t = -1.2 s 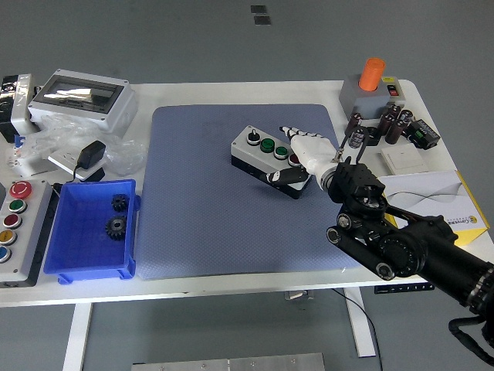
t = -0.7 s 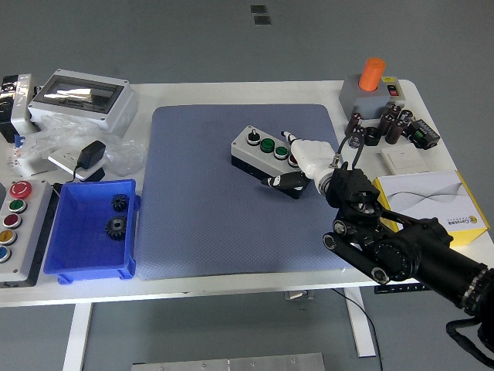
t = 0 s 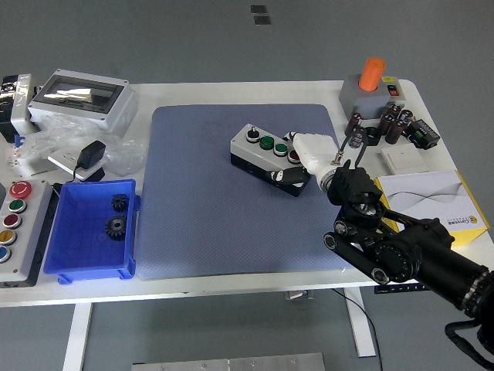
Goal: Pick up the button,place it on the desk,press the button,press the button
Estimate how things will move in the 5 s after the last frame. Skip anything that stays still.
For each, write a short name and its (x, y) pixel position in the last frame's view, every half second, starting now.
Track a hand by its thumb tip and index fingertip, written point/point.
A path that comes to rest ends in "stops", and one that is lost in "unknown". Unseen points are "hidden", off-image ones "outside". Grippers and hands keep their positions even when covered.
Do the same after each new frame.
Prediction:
grey push-button control box: (270, 159) (253, 153) (231, 196) (235, 201) (242, 201) (238, 203) stops
white and black robot hand: (267, 175)/(284, 138) (252, 170)/(267, 130) (238, 216)/(233, 171) (244, 220)/(237, 175) (249, 220)/(245, 177) (248, 219)/(240, 171) (244, 215)/(233, 152) (248, 200)/(232, 144) (260, 197)/(243, 181) (256, 193)/(238, 179) (256, 181)/(234, 164)

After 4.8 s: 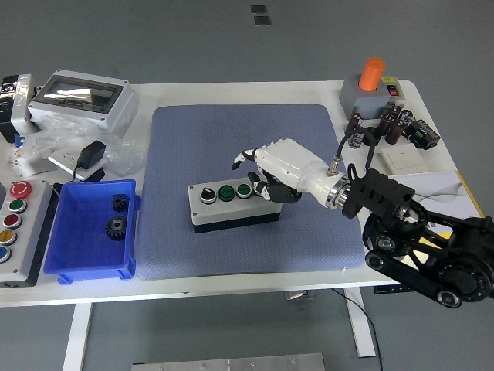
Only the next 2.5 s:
white and black robot hand: (254, 185)/(232, 168) (255, 184)/(233, 157) (241, 212)/(225, 149) (241, 228)/(223, 165) (244, 231)/(228, 173) (249, 228)/(229, 176)

